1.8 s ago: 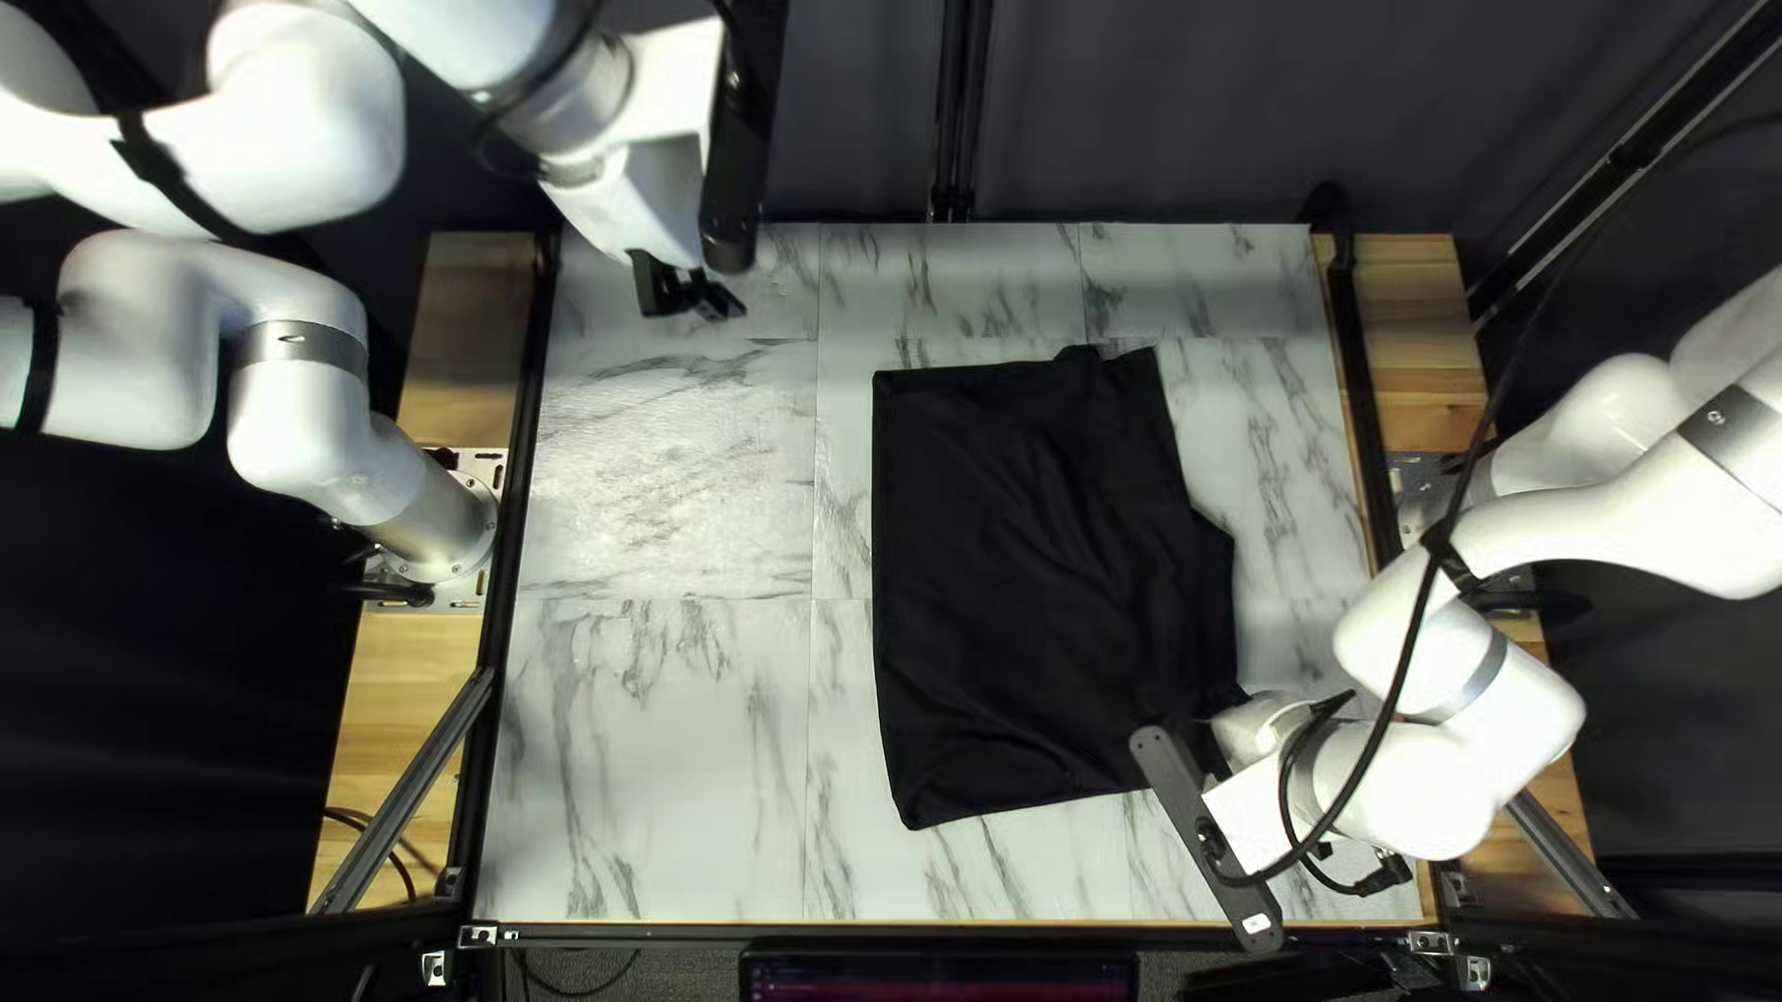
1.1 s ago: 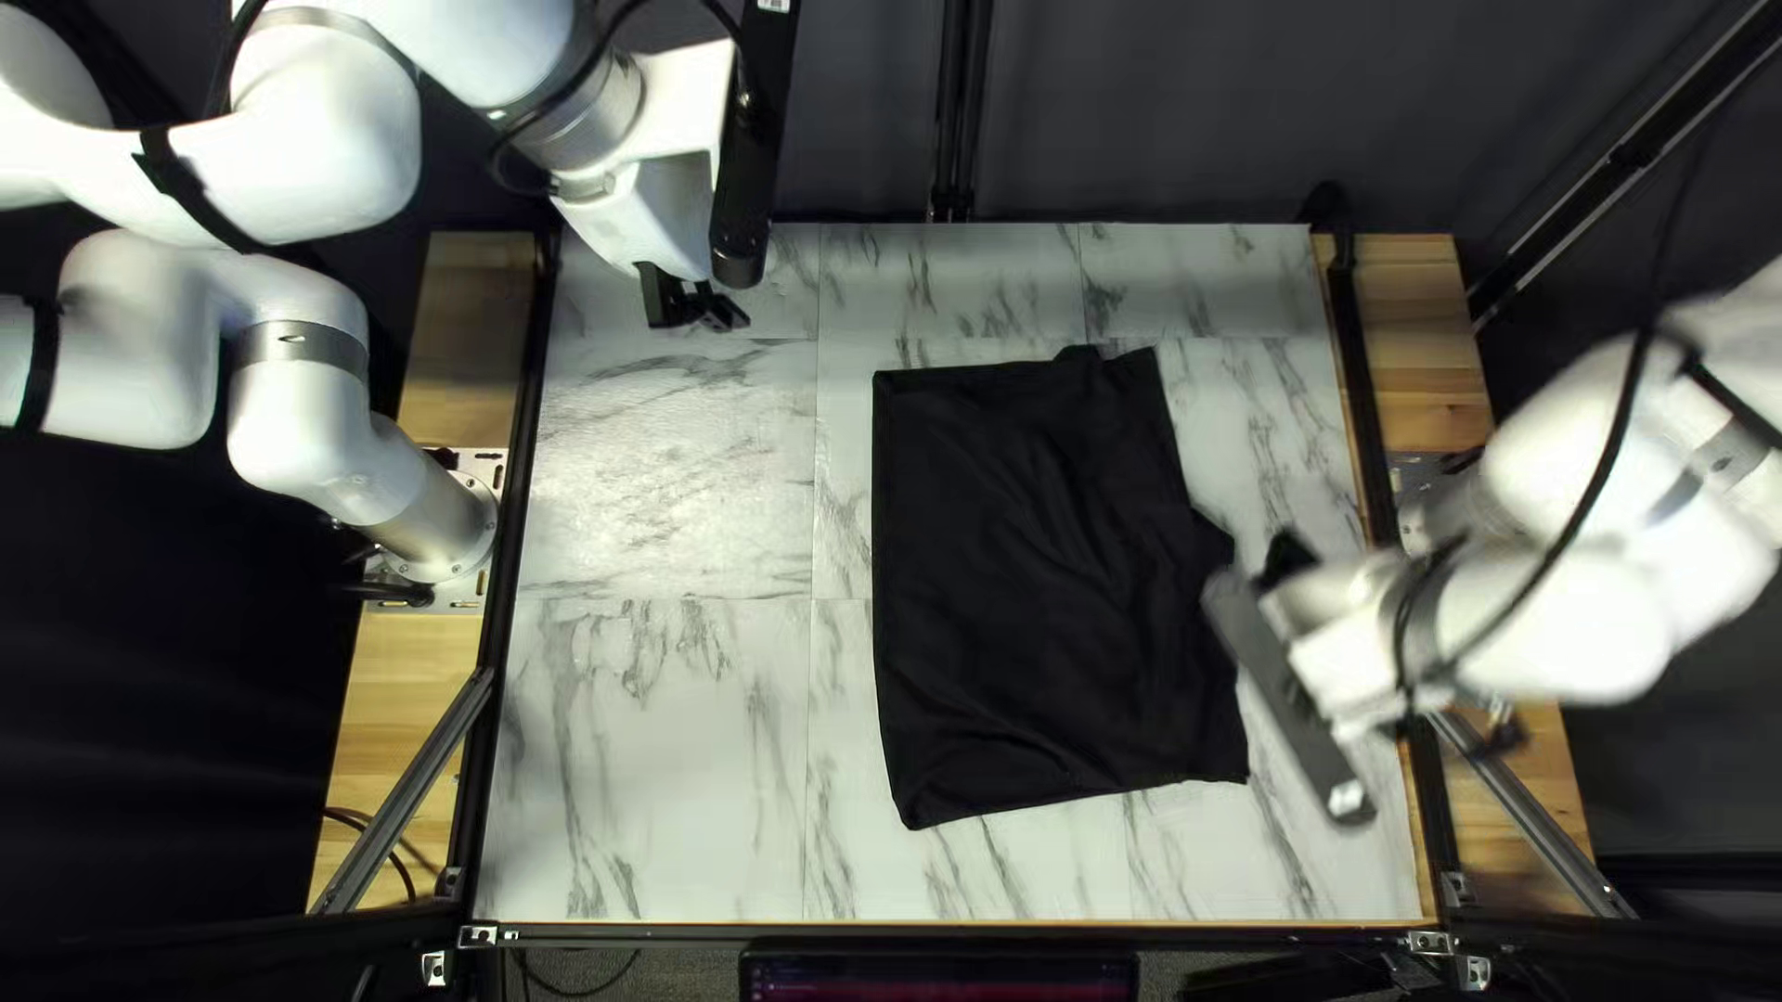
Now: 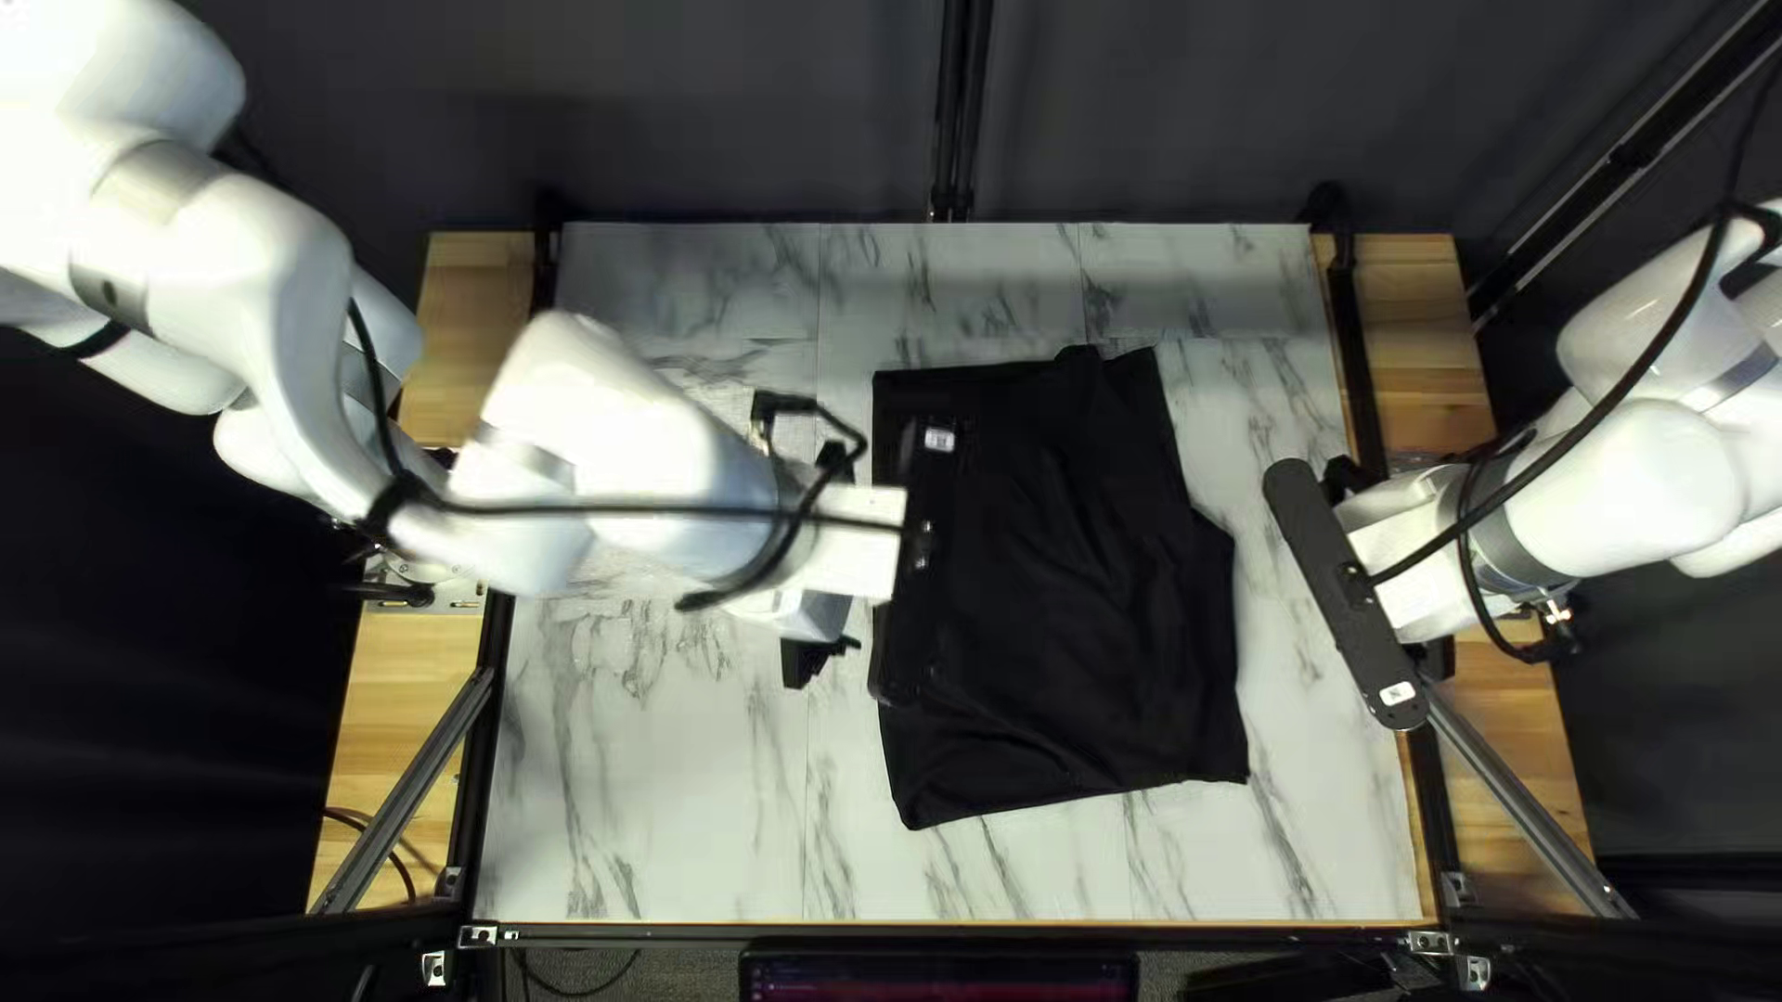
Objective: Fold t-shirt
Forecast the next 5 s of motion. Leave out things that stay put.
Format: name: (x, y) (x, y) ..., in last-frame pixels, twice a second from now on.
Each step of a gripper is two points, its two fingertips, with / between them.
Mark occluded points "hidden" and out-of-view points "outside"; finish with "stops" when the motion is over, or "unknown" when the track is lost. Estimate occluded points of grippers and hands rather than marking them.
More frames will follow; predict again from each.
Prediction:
left gripper: (869, 557)/(858, 612) (847, 566)/(842, 622) (891, 681)/(885, 736) (914, 705)/(905, 761) (911, 726)/(902, 781) (924, 742)/(912, 794) (921, 741)/(910, 794) (921, 752)/(912, 805) (939, 761)/(928, 813) stops
right gripper: (1317, 504)/(1339, 548) (1317, 504)/(1339, 548) (1317, 504)/(1339, 548) (1316, 505)/(1339, 550) (1302, 538)/(1324, 582) (1259, 614)/(1281, 659) (1221, 655)/(1243, 699) (1224, 683)/(1244, 728) (1217, 714)/(1236, 759) (1214, 732)/(1234, 777) (1220, 733)/(1240, 777)

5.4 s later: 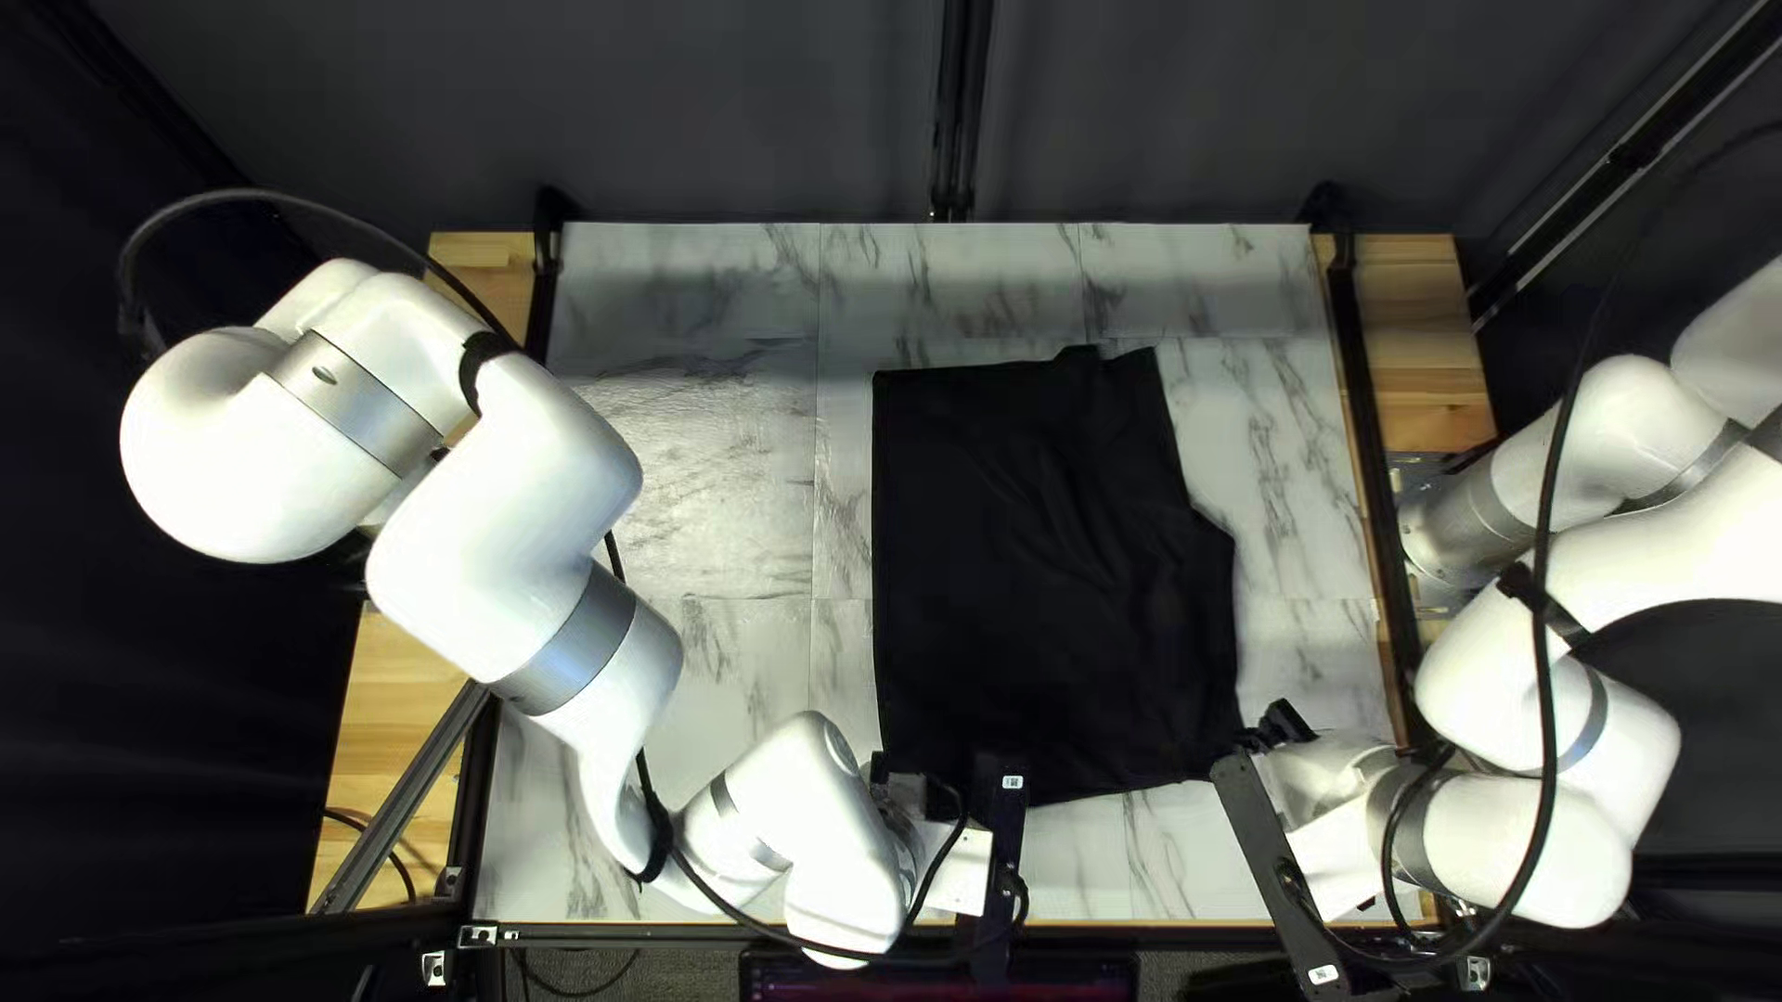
right gripper: (1228, 735)/(1247, 779) (1222, 732)/(1242, 777) (1220, 733)/(1240, 777) (1224, 736)/(1244, 781) (1229, 740)/(1249, 784) (1222, 736)/(1242, 781) (1202, 735)/(1222, 779) (1175, 745)/(1195, 787) (1162, 746)/(1182, 788) stops

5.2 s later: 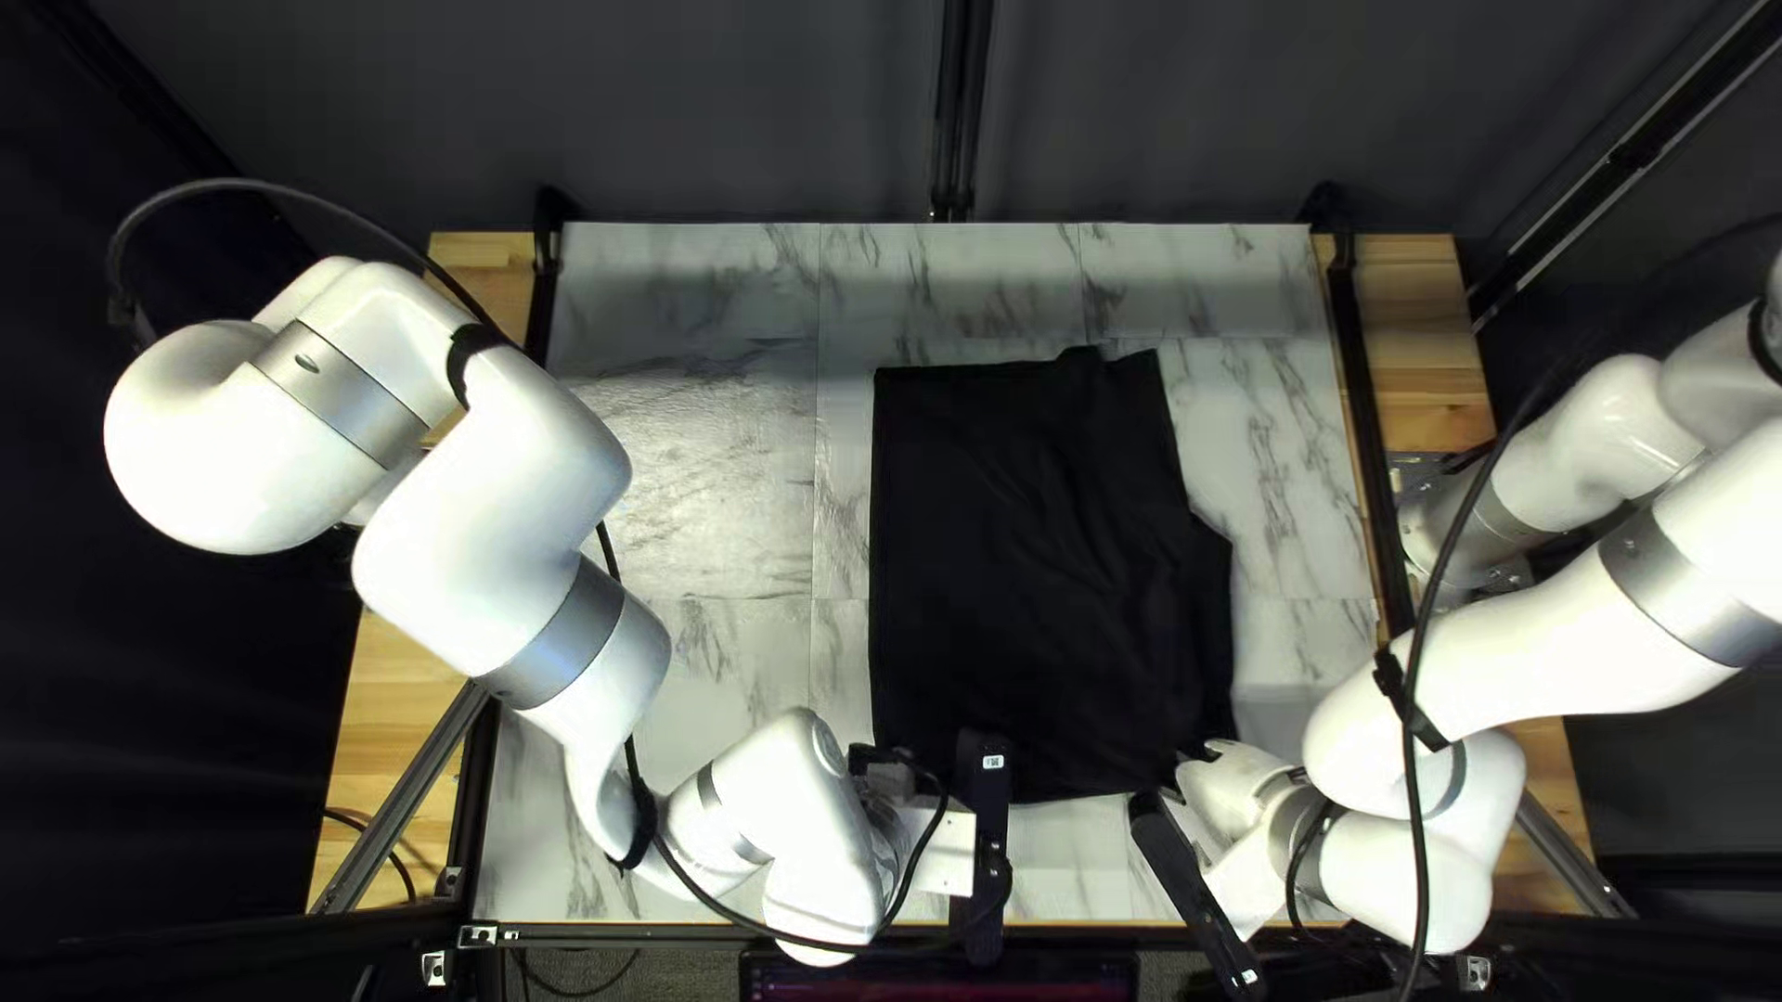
black t-shirt: (1044, 584) (1044, 584) (1044, 584) (1044, 584) (1044, 584) (1045, 581) (1046, 578) (1047, 565) (1048, 551) (1050, 538) (1048, 517)
left gripper: (913, 788)/(910, 796) (913, 787)/(910, 795) (913, 785)/(910, 794) (913, 786)/(910, 794) (913, 788)/(910, 796) (913, 779)/(910, 787) (913, 770)/(910, 778) (918, 741)/(915, 749) (925, 701)/(922, 709) (932, 661)/(930, 670) (933, 611)/(930, 620)
right gripper: (1150, 749)/(1169, 788) (1154, 751)/(1172, 784) (1159, 753)/(1174, 781) (1159, 756)/(1171, 776) (1155, 760)/(1161, 768) (1158, 751)/(1163, 759) (1160, 742)/(1166, 750) (1171, 719)/(1176, 727) (1177, 682)/(1182, 690) (1183, 644)/(1189, 653) (1185, 582)/(1191, 590)

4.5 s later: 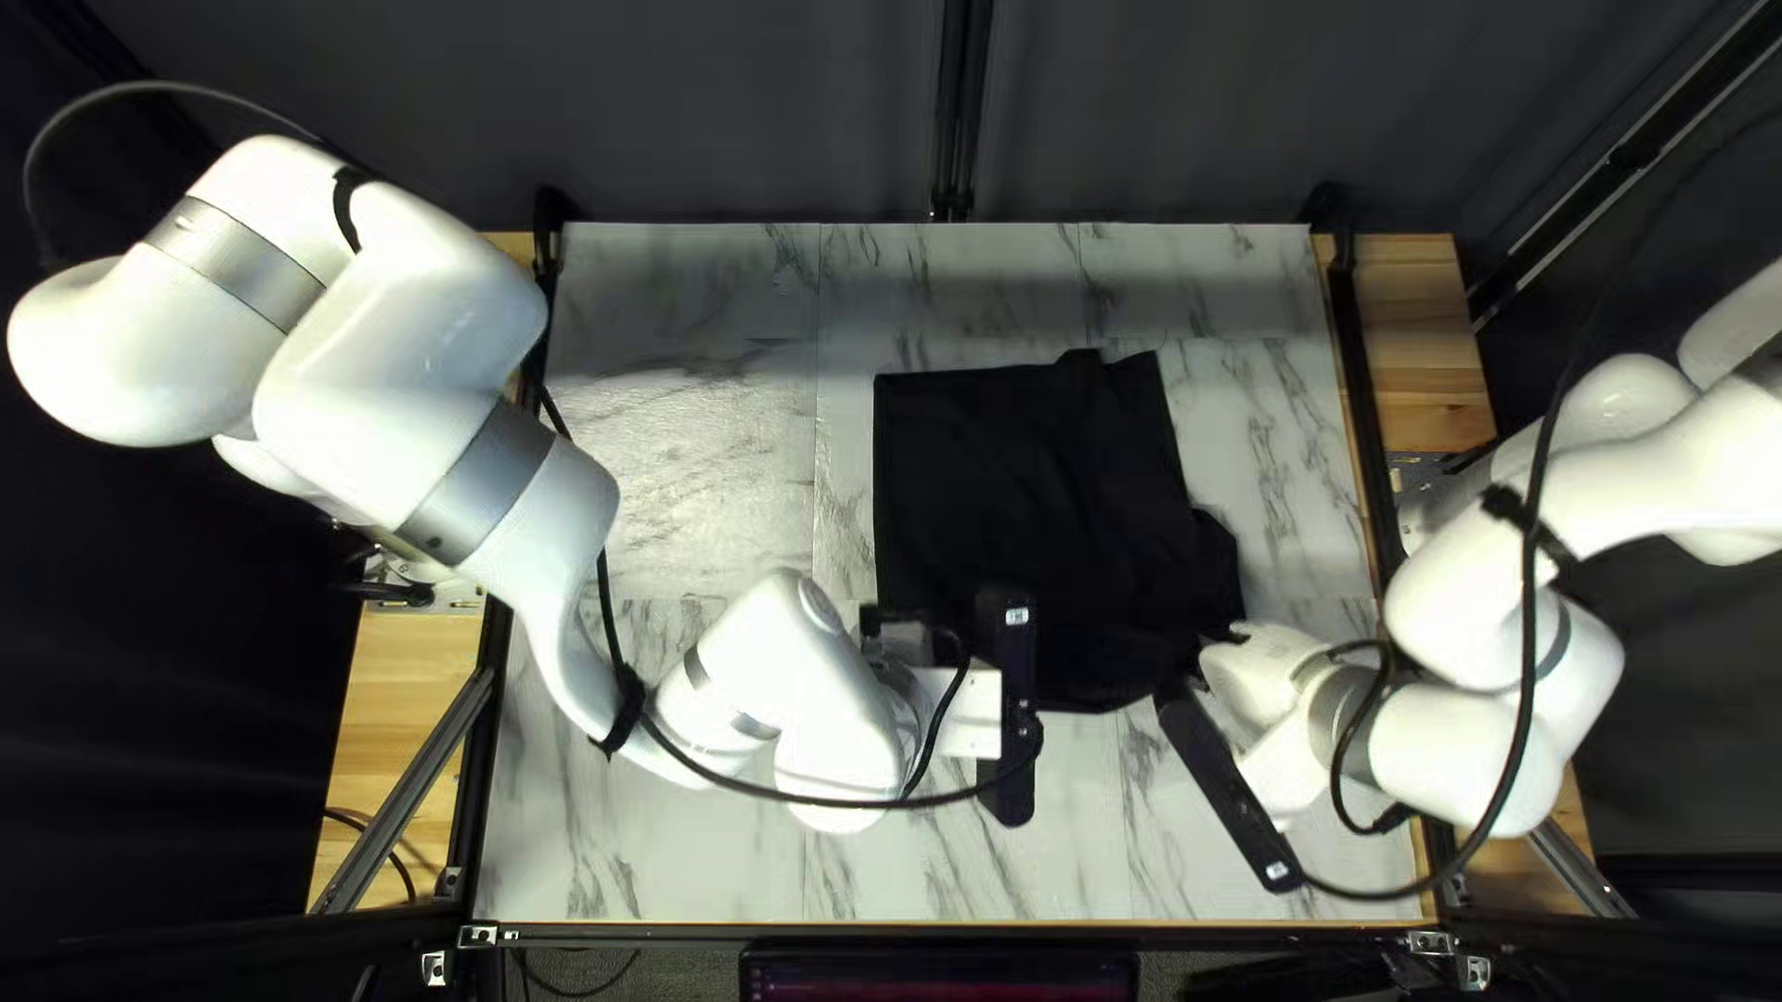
black t-shirt: (1050, 537) (1048, 516) (1046, 500) (1045, 489) (1044, 478) (1044, 469) stops
left gripper: (933, 660)/(930, 668) (933, 609)/(930, 618) (931, 562)/(928, 571) (927, 517)/(924, 526) (922, 473)/(919, 482) (914, 431)/(911, 439) (912, 420)/(909, 428) (909, 404)/(907, 412) stops
right gripper: (1183, 643)/(1189, 651) (1185, 579)/(1191, 587) (1184, 527)/(1190, 535) (1180, 483)/(1186, 492) (1175, 442)/(1180, 450) (1165, 405)/(1171, 414) (1163, 394)/(1169, 402) (1159, 376)/(1165, 384) stops

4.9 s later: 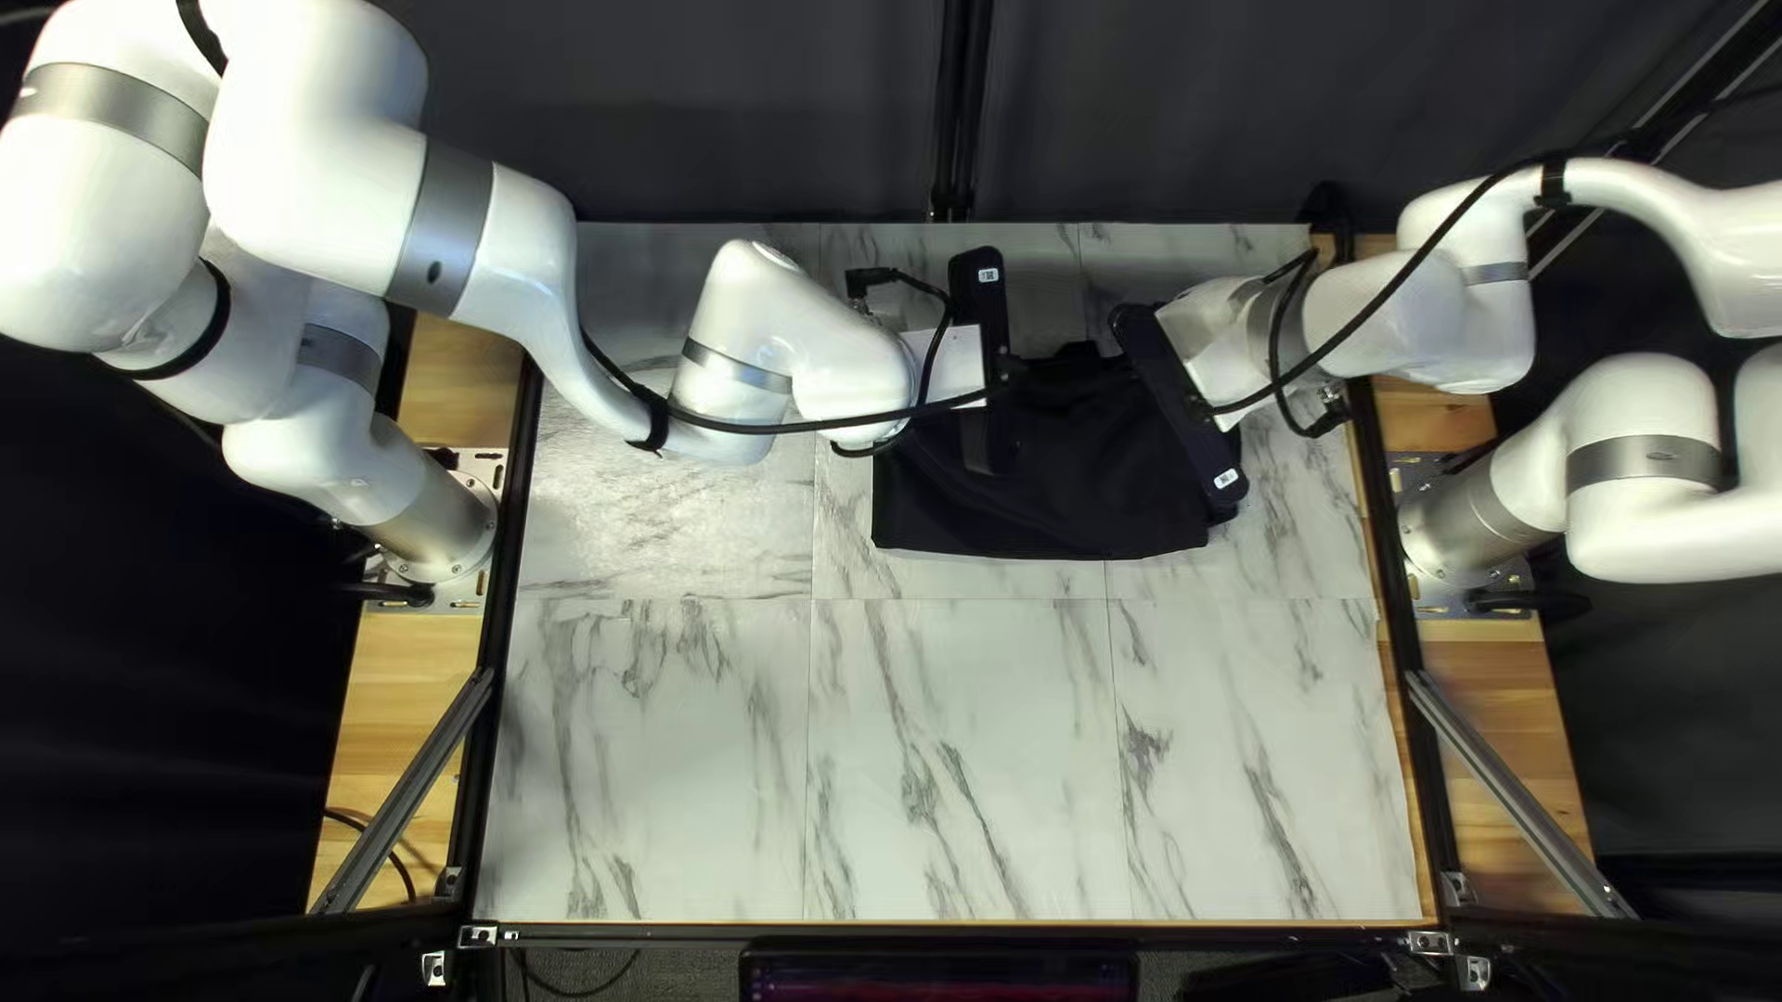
black t-shirt: (1047, 459) (1044, 462) (1041, 471) (1041, 486) (1041, 504) (1039, 500) (1039, 492) (1043, 487) (1045, 481) stops
left gripper: (919, 390)/(916, 398) (914, 429)/(911, 437) (921, 501)/(919, 510) (920, 578)/(917, 586) (925, 638)/(922, 646) (929, 609)/(926, 618) (934, 538)/(931, 546) (937, 505)/(934, 513) (938, 484)/(936, 492) (938, 463)/(936, 471) (938, 444)/(936, 452)
right gripper: (1142, 370)/(1147, 379) (1159, 396)/(1164, 404) (1170, 472)/(1176, 481) (1177, 529)/(1182, 538) (1182, 561)/(1187, 570) (1178, 536)/(1183, 545) (1175, 481)/(1181, 489) (1169, 449)/(1175, 457) (1166, 428)/(1172, 436) (1161, 407)/(1167, 416) (1153, 401)/(1159, 410)

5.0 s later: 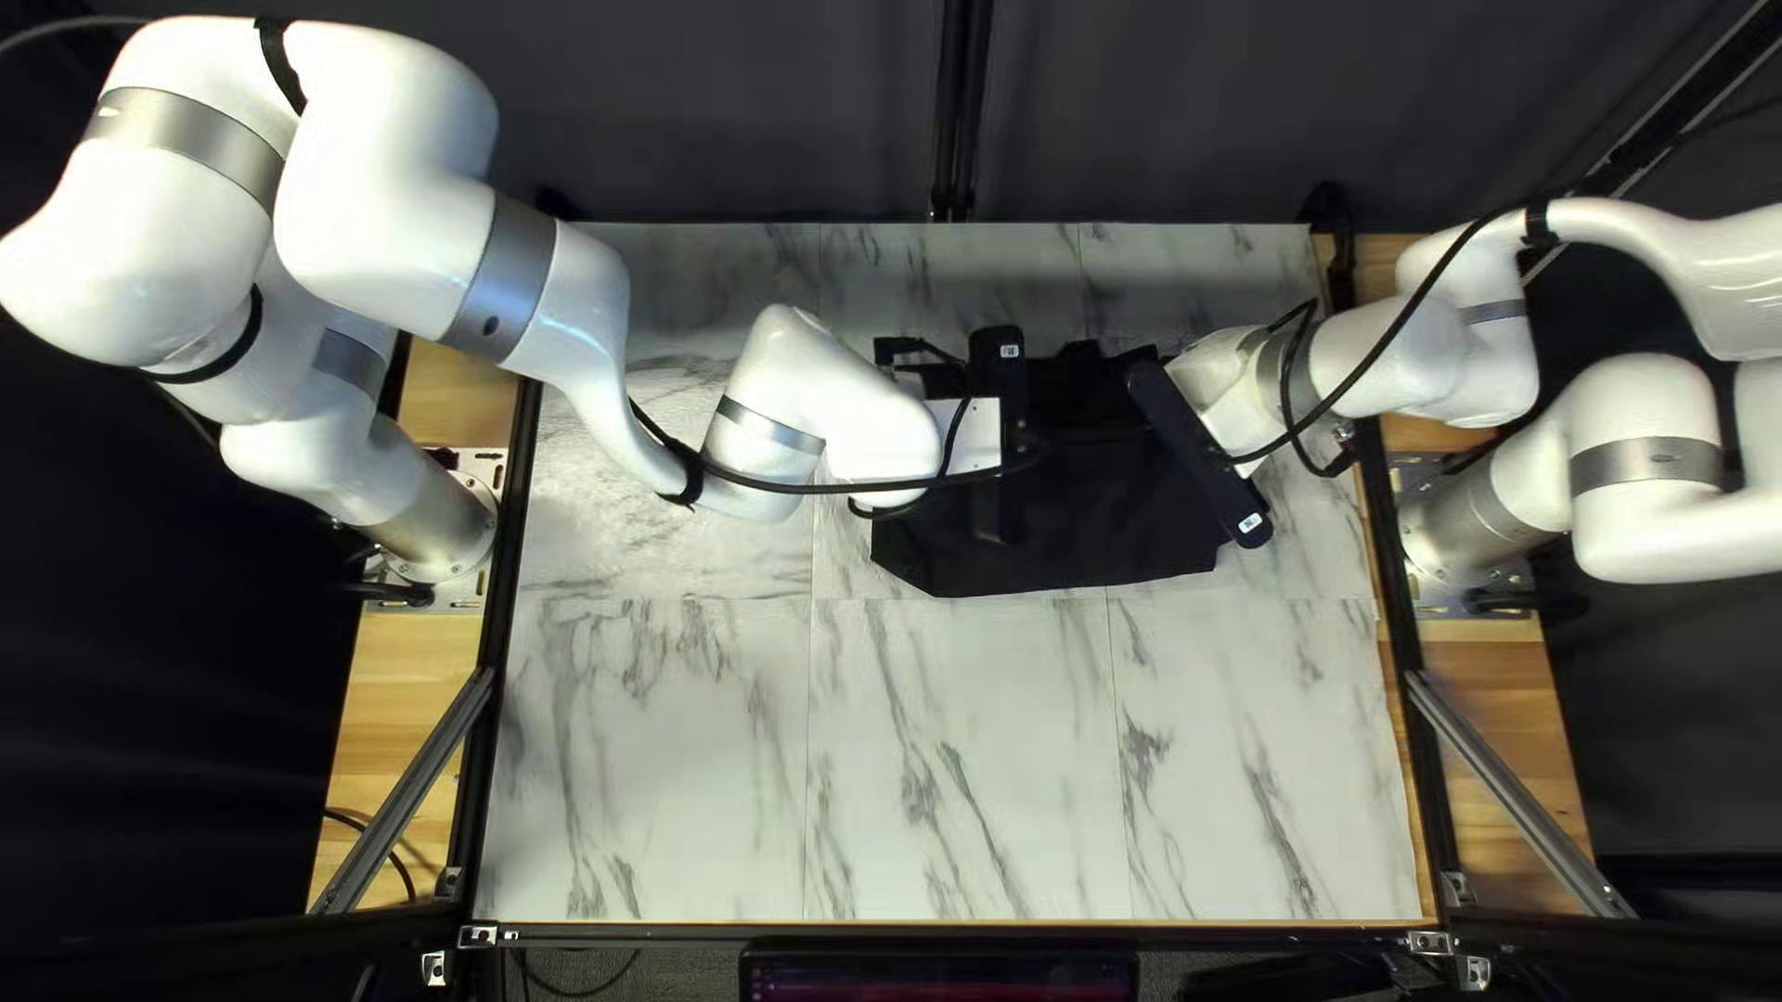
left gripper: (938, 443)/(936, 451) (930, 423)/(927, 431) (932, 418)/(929, 426) (934, 413)/(931, 421) (937, 403)/(934, 417) (941, 382)/(938, 416) (943, 375)/(940, 423) (943, 366)/(940, 416) (936, 356)/(934, 406) (927, 348)/(926, 398) (919, 340)/(919, 390)
right gripper: (1153, 401)/(1158, 409) (1147, 395)/(1153, 404) (1145, 392)/(1152, 403) (1143, 389)/(1151, 402) (1142, 382)/(1153, 402) (1143, 363)/(1166, 403) (1165, 345)/(1190, 387) (1196, 343)/(1221, 385) (1188, 344)/(1213, 385) (1170, 342)/(1195, 383) (1153, 340)/(1178, 381)

